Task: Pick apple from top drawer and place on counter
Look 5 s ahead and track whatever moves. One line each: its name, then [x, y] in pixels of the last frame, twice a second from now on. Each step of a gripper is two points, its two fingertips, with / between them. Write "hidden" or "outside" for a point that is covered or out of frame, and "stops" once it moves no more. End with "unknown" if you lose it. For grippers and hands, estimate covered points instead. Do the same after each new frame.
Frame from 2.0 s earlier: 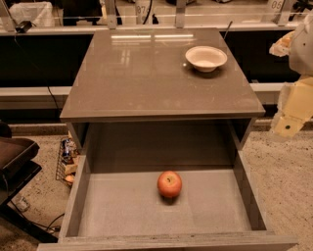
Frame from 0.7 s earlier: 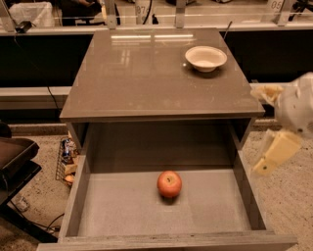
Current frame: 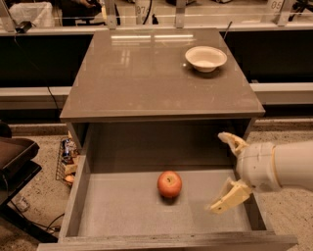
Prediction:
red apple: [169, 184] [169, 184] [169, 184] [169, 184] [169, 184] [169, 184] [169, 184] [168, 183] [166, 181] [157, 149] [138, 109]
robot gripper: [219, 135]/[207, 209] [215, 133]/[202, 207] [201, 139]/[188, 210] [184, 148]/[172, 212] [179, 152]/[167, 213] [173, 159]/[163, 210] [166, 169]/[159, 199] [164, 169]/[158, 197] [162, 167]/[157, 196] [153, 134]/[149, 165] [135, 94]/[128, 126]

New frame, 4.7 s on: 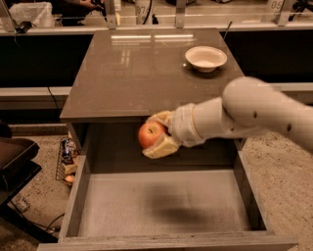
red apple: [152, 136] [131, 96] [120, 73] [114, 59] [111, 54] [109, 54] [111, 50] [112, 50] [110, 56] [108, 60] [107, 61]
robot gripper: [147, 121]/[143, 152] [128, 80]/[121, 113] [119, 59]/[108, 90] [115, 46]/[101, 74] [112, 42]/[97, 69] [111, 42]/[97, 68] [112, 39]/[100, 63] [113, 40]/[102, 61] [112, 47]/[100, 66] [110, 52]/[98, 69] [109, 52]/[97, 70]

